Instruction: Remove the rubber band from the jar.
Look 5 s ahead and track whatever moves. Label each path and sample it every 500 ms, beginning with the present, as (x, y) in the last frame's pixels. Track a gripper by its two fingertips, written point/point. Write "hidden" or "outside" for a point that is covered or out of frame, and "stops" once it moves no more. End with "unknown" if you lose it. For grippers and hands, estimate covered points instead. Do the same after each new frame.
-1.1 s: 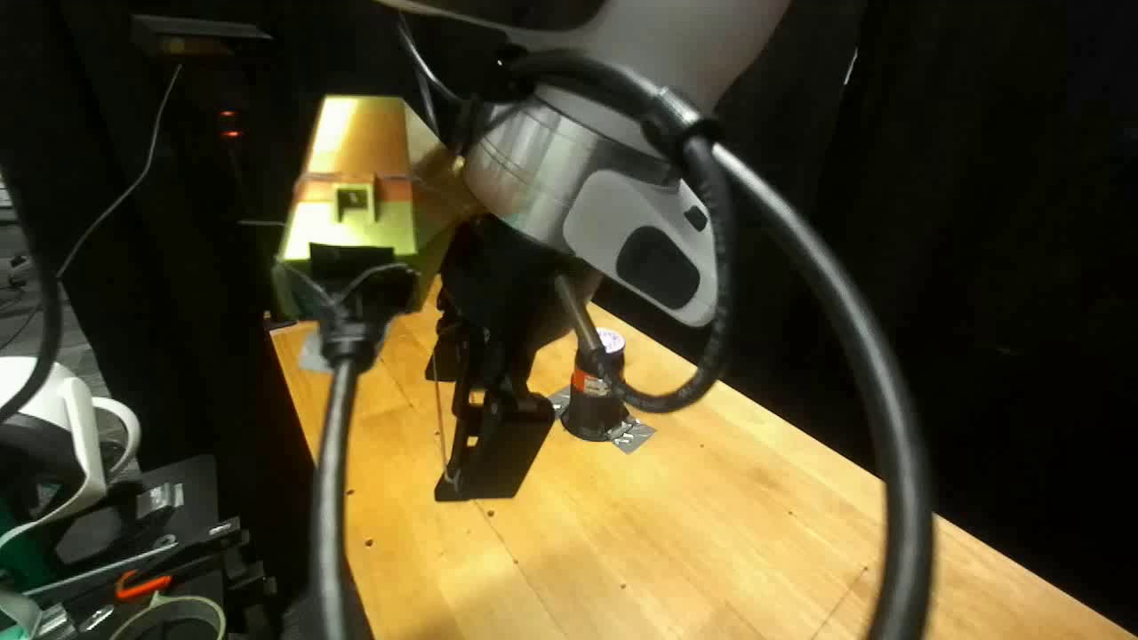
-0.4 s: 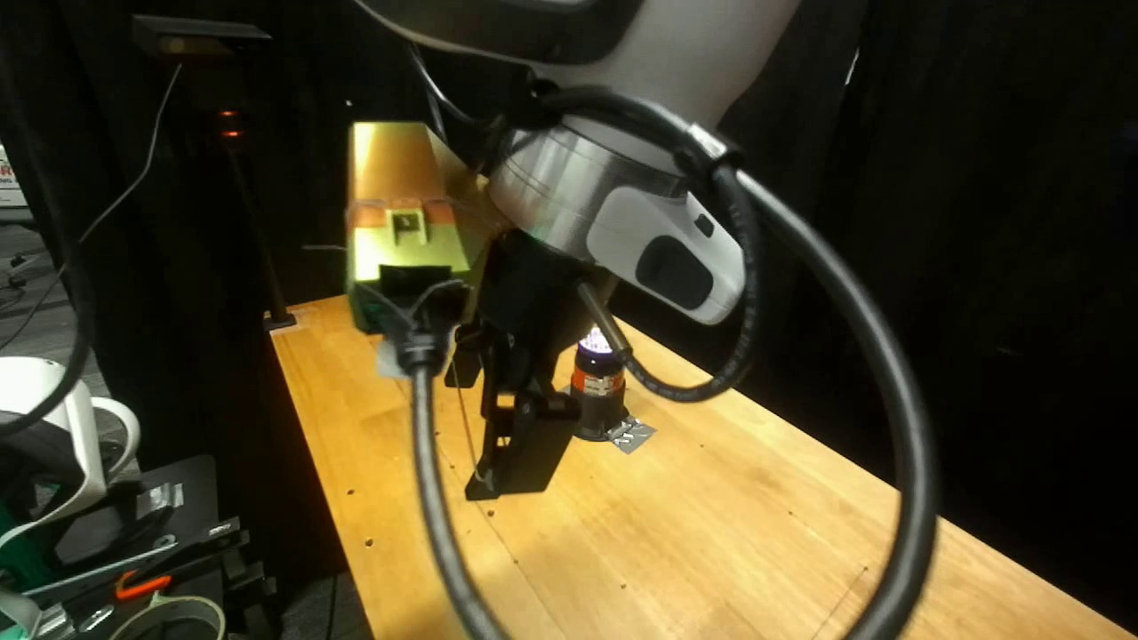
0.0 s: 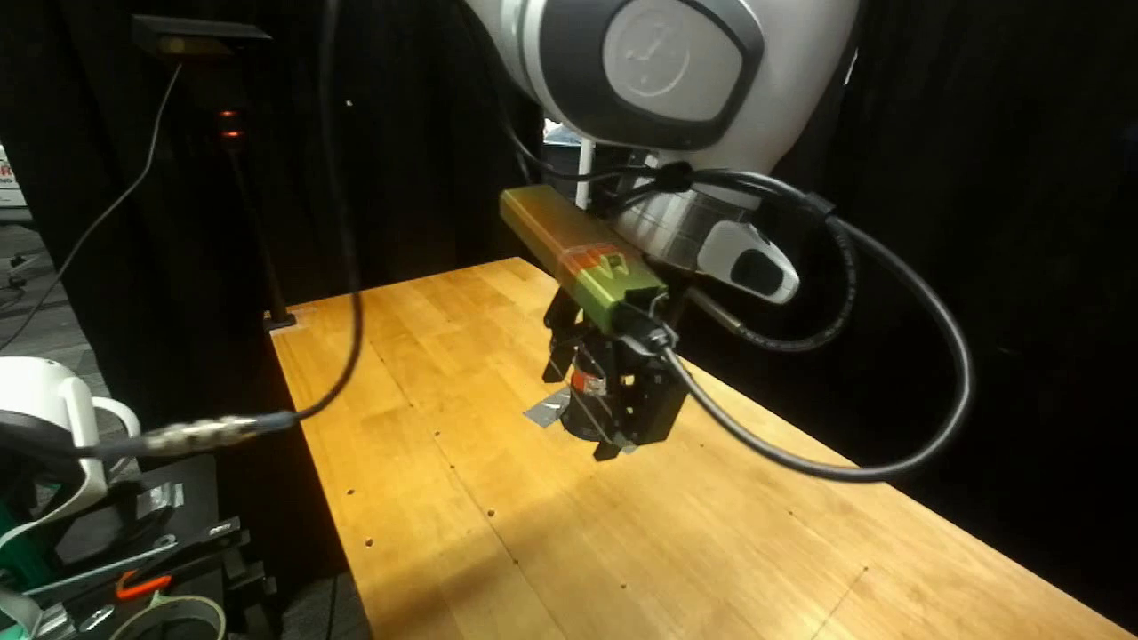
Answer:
rubber band: (590, 407) (638, 357) (637, 342) (623, 340) (610, 345) (592, 355) (592, 365) (602, 374) stops
gripper: (599, 459)/(551, 387) (660, 403)/(610, 350) (648, 367)/(604, 322) (639, 372)/(598, 332) (625, 377)/(584, 341) (601, 386)/(554, 356) (619, 403)/(562, 373) (632, 405)/(574, 379) (620, 400)/(595, 391) (624, 395)/(615, 393) (608, 393)/(598, 391)

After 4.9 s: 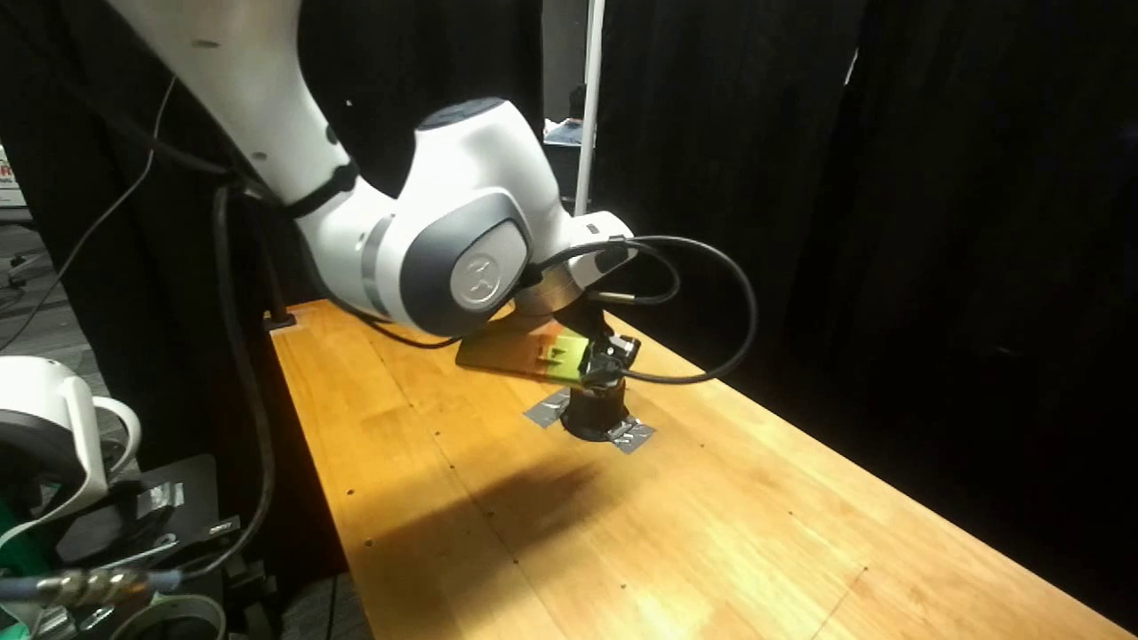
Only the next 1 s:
gripper: (611, 391)/(602, 389) (579, 403)/(570, 402) (567, 384)/(558, 384)

